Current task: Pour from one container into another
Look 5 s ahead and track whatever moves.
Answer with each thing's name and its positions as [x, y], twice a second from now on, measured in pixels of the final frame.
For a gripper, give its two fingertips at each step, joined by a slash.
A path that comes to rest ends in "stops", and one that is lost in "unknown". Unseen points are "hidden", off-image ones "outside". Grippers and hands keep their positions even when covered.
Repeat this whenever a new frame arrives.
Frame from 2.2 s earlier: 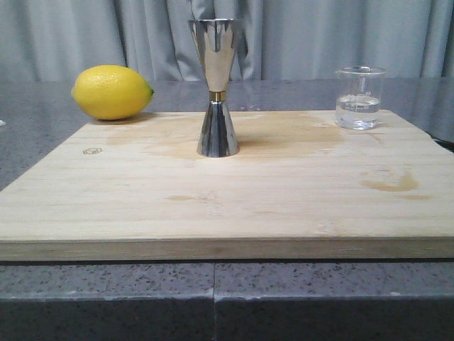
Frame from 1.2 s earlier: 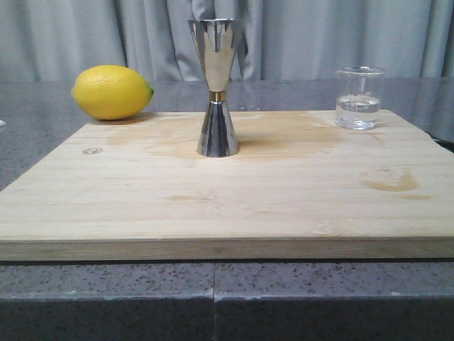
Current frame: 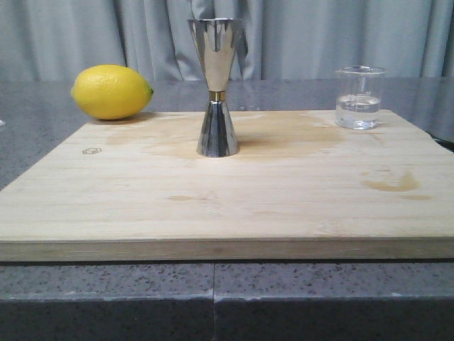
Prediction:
robot's left gripper: outside outside outside outside outside outside [31, 18]/[31, 18] [18, 51]/[18, 51] [70, 62]/[70, 62] [95, 84]/[95, 84] [105, 82]/[106, 81]

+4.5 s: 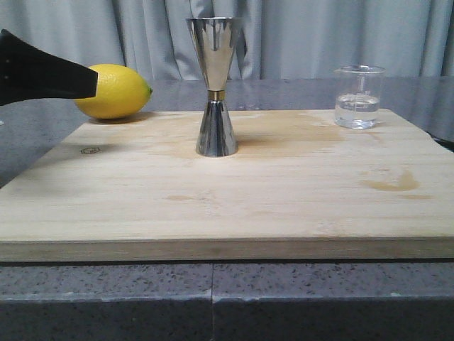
robot's left gripper: [95, 84]/[95, 84] [105, 82]/[106, 81] [143, 69]/[144, 70] [187, 79]/[191, 81] [202, 82]/[207, 87] [217, 81]/[222, 90] [219, 104]/[228, 111] [239, 97]/[250, 104] [240, 99]/[250, 104] [242, 106]/[248, 112] [243, 108]/[247, 111]

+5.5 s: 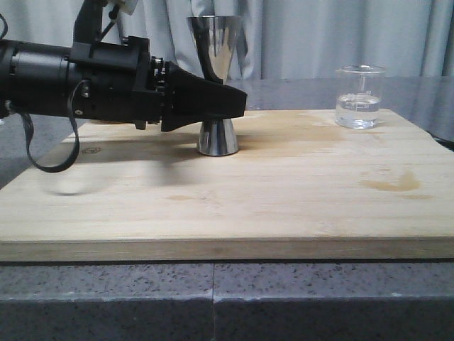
steel double-cone jigger: [216, 85] [216, 85] [216, 73] [215, 61] [217, 49] [225, 38] [231, 29] [231, 31] [231, 33] [230, 37] [230, 39]
robot's left gripper: [244, 106]/[247, 108] [245, 105]/[247, 108] [244, 102]/[247, 104] [244, 80]/[246, 82] [246, 59]/[249, 60] [263, 39]/[266, 39] [263, 44]/[266, 44] [263, 45]/[266, 46] [263, 47]/[265, 48] [263, 50]/[265, 51] [263, 52]/[265, 53]
robot's right gripper: outside outside outside [426, 83]/outside [401, 90]/[443, 84] [378, 85]/[417, 81] [351, 110]/[387, 105] [366, 119]/[409, 115] [360, 108]/[403, 104] [345, 107]/[386, 103] [334, 104]/[373, 100]

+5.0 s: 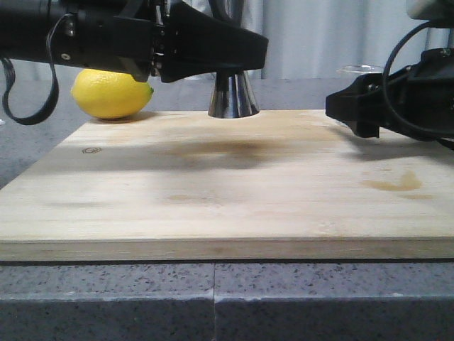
small glass beaker with clear liquid: [359, 98] [359, 98] [359, 98] [361, 97] [362, 97] [361, 97] [363, 80] hidden hidden hidden hidden
robot's right gripper: [334, 104]/[373, 100] [337, 94]/[377, 91] [336, 110]/[375, 106] [339, 103]/[369, 101] [337, 103]/[364, 100] [335, 104]/[362, 100] [341, 87]/[368, 83] [346, 24]/[374, 17] outside outside outside

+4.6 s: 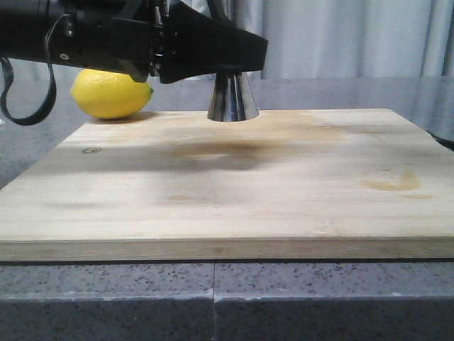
steel double-cone jigger: [230, 41] [229, 43] [229, 44] [229, 45] [228, 47] [228, 48] stops

